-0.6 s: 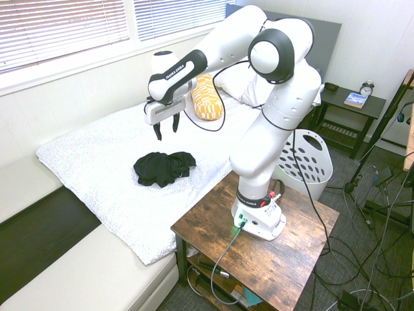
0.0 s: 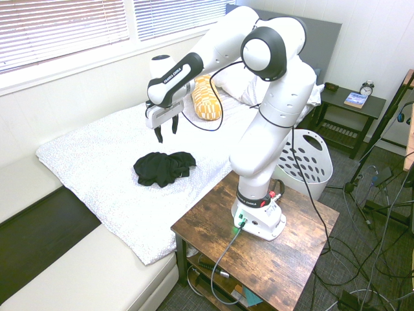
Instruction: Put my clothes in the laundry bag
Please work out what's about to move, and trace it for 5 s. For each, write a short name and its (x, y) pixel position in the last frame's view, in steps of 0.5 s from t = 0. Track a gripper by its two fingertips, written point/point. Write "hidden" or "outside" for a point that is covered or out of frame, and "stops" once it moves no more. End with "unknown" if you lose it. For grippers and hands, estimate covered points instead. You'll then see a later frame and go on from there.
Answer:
black garment: (164, 168) (164, 168) (164, 168) (164, 168) (164, 168) (164, 168) (164, 168) (164, 168) (163, 167) (162, 164) (161, 153)
robot gripper: (161, 143)/(175, 133) (159, 148)/(169, 138) (157, 153)/(164, 143) (149, 161)/(159, 154) (149, 167)/(160, 159) (151, 166)/(159, 161) (154, 165)/(158, 162) (155, 164)/(158, 162) (155, 159)/(158, 157) (154, 147)/(156, 146) (155, 124)/(157, 123)

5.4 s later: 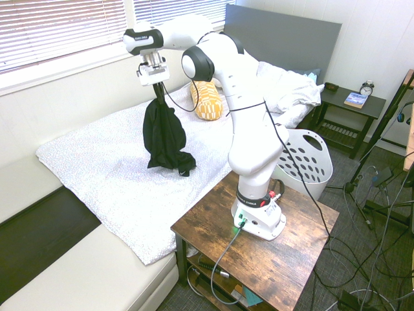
black garment: (166, 139) (179, 117) (202, 102) (244, 85) (283, 70) (282, 94) (275, 125) (279, 139) (291, 159) hidden hidden
robot gripper: (160, 103)/(163, 102) (179, 69)/(181, 68) (204, 42)/(206, 40) (238, 23)/(241, 21) outside (293, 26)/(296, 23) (286, 61)/(288, 58) (292, 83)/(294, 80) (301, 124)/(303, 121) (301, 133)/(304, 129) (265, 141)/(272, 132)

